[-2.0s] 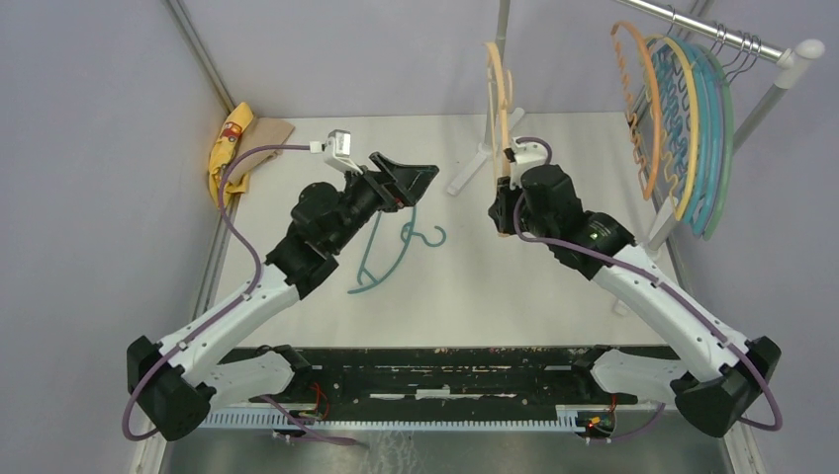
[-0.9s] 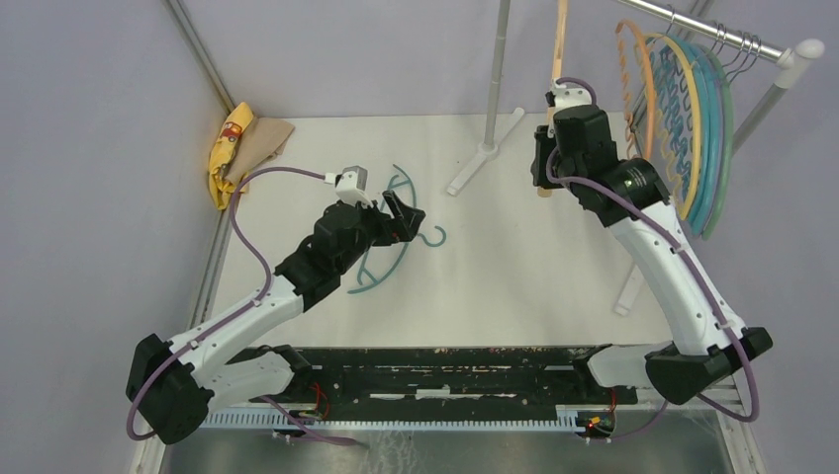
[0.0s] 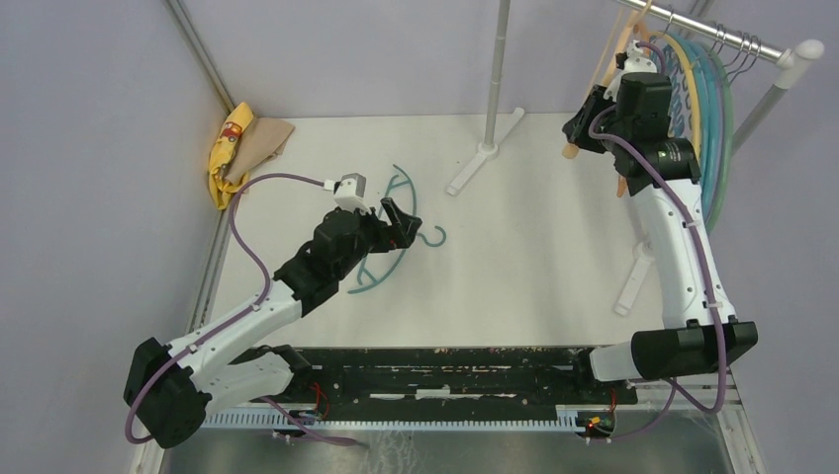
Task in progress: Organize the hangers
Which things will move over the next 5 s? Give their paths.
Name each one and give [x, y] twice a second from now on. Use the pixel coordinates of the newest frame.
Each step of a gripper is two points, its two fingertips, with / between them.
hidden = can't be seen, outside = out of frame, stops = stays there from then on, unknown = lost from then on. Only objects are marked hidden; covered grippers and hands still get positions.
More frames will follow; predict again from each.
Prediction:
pale orange hanger: [604, 68] [604, 70] [608, 78] [615, 88] [610, 88] [609, 90] [608, 85] [606, 92] [608, 92] [610, 90] [616, 88]
robot's left gripper: [388, 223]/[419, 219] [390, 228]/[422, 225] [392, 231]/[424, 227] [392, 231]/[424, 228] [412, 203]/[435, 204] [400, 210]/[410, 210] [396, 224]/[406, 224] [400, 221]/[413, 222] [397, 231]/[409, 233] [399, 233]/[410, 235] [409, 229]/[409, 229]
robot's right gripper: [569, 127]/[576, 129] [566, 131]/[573, 133] [561, 148]/[599, 156] [574, 166]/[615, 170] [566, 192]/[605, 190] [553, 211]/[589, 209] [549, 216]/[583, 214] stops

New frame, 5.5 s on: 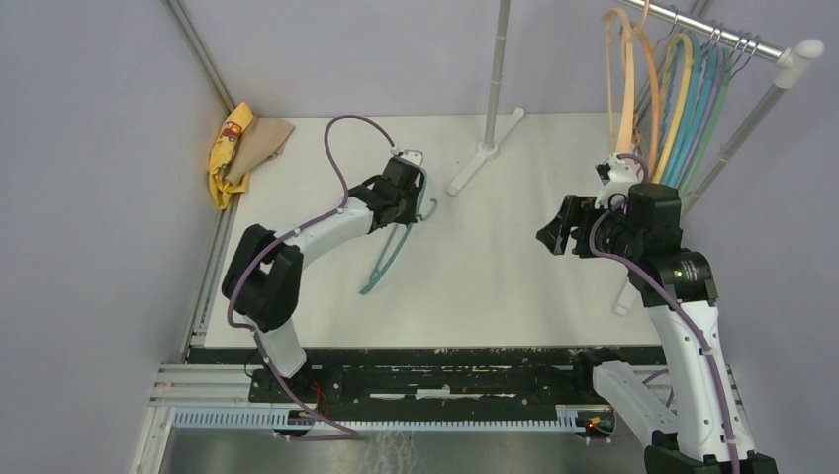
teal plastic hanger: [401, 229] [421, 206] [431, 198] [435, 192] [433, 188] [451, 173] [500, 148] [523, 84] [548, 66] [548, 51] [559, 44]
robot's left gripper: [408, 214]/[408, 214] [419, 190]/[419, 190] [428, 184]/[428, 184] [430, 178]/[430, 178] [424, 184]/[424, 184] [395, 185]/[428, 181] [379, 192]/[413, 190] [378, 200]/[412, 198] stops
robot's right gripper: [538, 233]/[569, 232] [511, 244]/[537, 241] [438, 259]/[462, 248] [410, 252]/[437, 239] [427, 240]/[439, 237] [455, 238]/[457, 237] [487, 204]/[489, 204] [503, 141]/[505, 141] [516, 113]/[518, 114] [518, 87]/[520, 87] [523, 76]/[525, 76]

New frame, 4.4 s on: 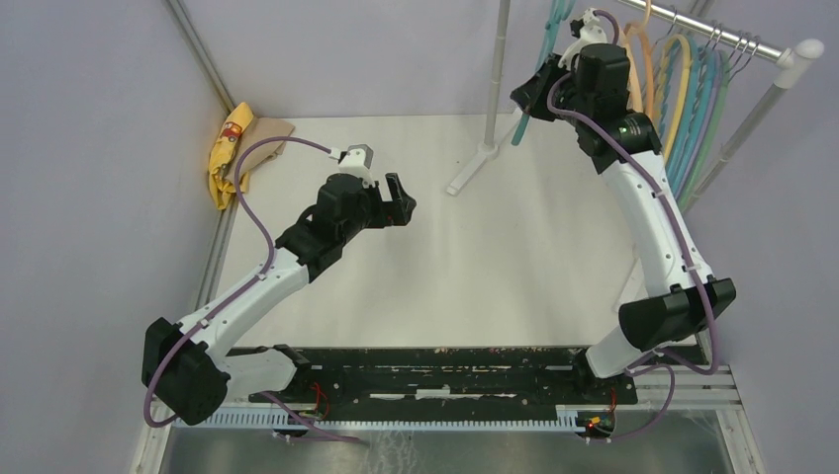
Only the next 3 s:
pale orange hanger: [625, 88] [631, 88] [636, 89] [634, 94] [640, 99] [634, 95] [634, 94]
teal plastic hanger: [547, 55] [557, 43] [569, 46] [574, 50] [587, 59] stops
robot's left gripper: [379, 203]/[413, 202] [376, 202]/[411, 202] [377, 205]/[412, 205] [378, 207]/[412, 207] [378, 207]/[413, 207] [378, 210]/[412, 210] [375, 220]/[409, 220]
robot's right gripper: [516, 93]/[518, 94] [523, 75]/[524, 76] [536, 75]/[538, 76] [536, 85]/[545, 90] [544, 91]/[576, 104] [574, 104]/[617, 113] [562, 154]/[607, 153]

